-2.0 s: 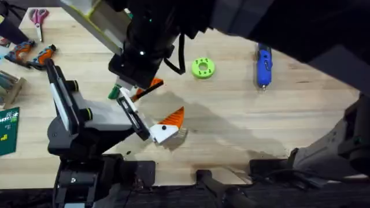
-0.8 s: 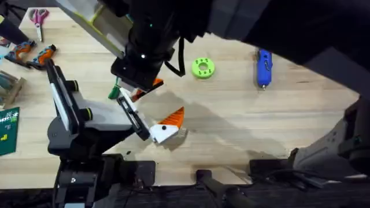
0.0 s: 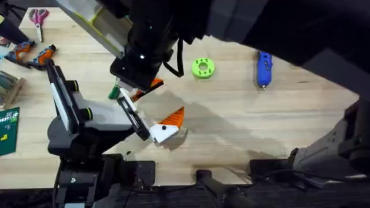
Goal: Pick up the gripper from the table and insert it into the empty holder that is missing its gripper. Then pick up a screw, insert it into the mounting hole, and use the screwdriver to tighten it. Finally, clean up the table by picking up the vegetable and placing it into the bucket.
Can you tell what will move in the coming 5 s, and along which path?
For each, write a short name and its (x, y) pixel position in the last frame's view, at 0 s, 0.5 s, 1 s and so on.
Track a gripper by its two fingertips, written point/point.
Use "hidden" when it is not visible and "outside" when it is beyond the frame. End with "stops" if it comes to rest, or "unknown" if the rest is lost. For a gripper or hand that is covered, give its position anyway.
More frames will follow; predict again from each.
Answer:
small black screw: hidden hidden hidden hidden hidden hidden (136, 87) (136, 87) (136, 87) (141, 95) (145, 100)
left gripper: (164, 82)/(184, 106) (164, 82)/(184, 106) (164, 82)/(184, 106) (164, 82)/(184, 106) (164, 82)/(184, 107) (164, 82)/(184, 107) (164, 82)/(184, 107) (164, 82)/(184, 107) (164, 82)/(184, 107) (169, 89)/(178, 100) (173, 93)/(174, 95)
right gripper: (134, 86)/(138, 88) (134, 86)/(138, 88) (135, 87)/(138, 88) (134, 86)/(138, 88) (135, 87)/(138, 89) (133, 86)/(139, 90) (138, 51)/(136, 68) outside outside (240, 0)/(233, 8) (262, 5)/(253, 20)

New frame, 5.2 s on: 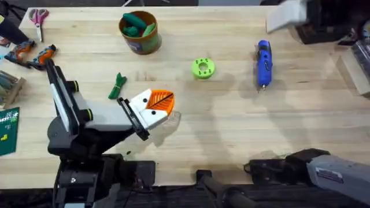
blue electric screwdriver: (264, 64) (264, 64) (264, 64) (264, 64) (264, 64) (266, 65) (270, 64) (287, 48) (266, 40) (235, 27) (201, 17)
right gripper: (277, 8)/(267, 28) (262, 42)/(285, 51) (254, 57)/(282, 61) (251, 56)/(277, 58) (249, 58)/(275, 60) (258, 60)/(272, 61) (263, 57)/(275, 60) (282, 27)/(281, 36) (260, 21)/(255, 30) (227, 10)/(223, 20) (192, 0)/(188, 7)

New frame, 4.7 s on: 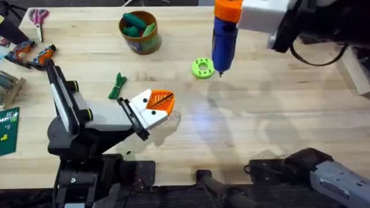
blue electric screwdriver: (227, 20) (183, 14) (143, 31) (122, 37) (115, 41) (115, 42) (115, 43) (116, 45) (131, 37) (156, 24) (180, 11)
right gripper: (219, 1)/(215, 12) (174, 0)/(171, 3) (137, 2)/(124, 21) (117, 6)/(103, 33) (110, 11)/(97, 43) (110, 14)/(98, 44) (110, 17)/(99, 46) (111, 17)/(99, 47) (125, 14)/(115, 38) (148, 8)/(141, 23) (171, 2)/(167, 9)

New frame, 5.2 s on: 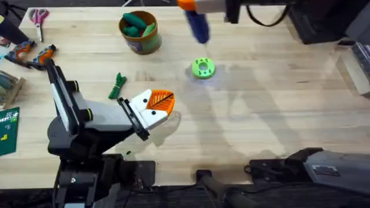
small black screw: (145, 100) (145, 100) (145, 100) (145, 100) (140, 92) (135, 87) (76, 76) hidden hidden hidden hidden
blue electric screwdriver: (190, 6) (227, 2) (243, 29) (249, 39) stops
green toy vegetable bundle: (117, 86) (117, 86) (117, 86) (117, 86) (117, 86) (117, 86) (117, 86) (117, 86) (117, 86) (116, 66) (114, 41)
left gripper: (173, 93)/(174, 95) (173, 93)/(174, 95) (173, 93)/(174, 95) (173, 93)/(174, 95) (167, 86)/(181, 103) (163, 81)/(184, 107) (112, 64)/(150, 72) (126, 34)/(133, 47) (111, 67)/(133, 76) (110, 56)/(128, 62) (112, 34)/(121, 37)
right gripper: (180, 0)/(177, 3) (220, 2)/(222, 13) (236, 26)/(233, 38) (244, 30)/(238, 51) outside (268, 0)/(262, 13) (298, 15)/(293, 28) (298, 16)/(294, 28) (286, 20)/(282, 32) (277, 24)/(274, 35) (270, 27)/(267, 37)

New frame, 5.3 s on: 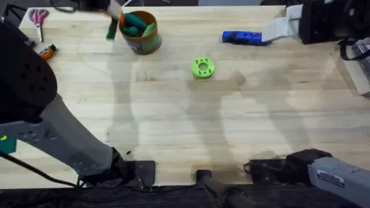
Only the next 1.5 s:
green toy vegetable bundle: (113, 26) (132, 14) (142, 26) (143, 24)
left gripper: (114, 21)/(117, 22) (131, 8)/(136, 9) (128, 20)/(149, 24) outside

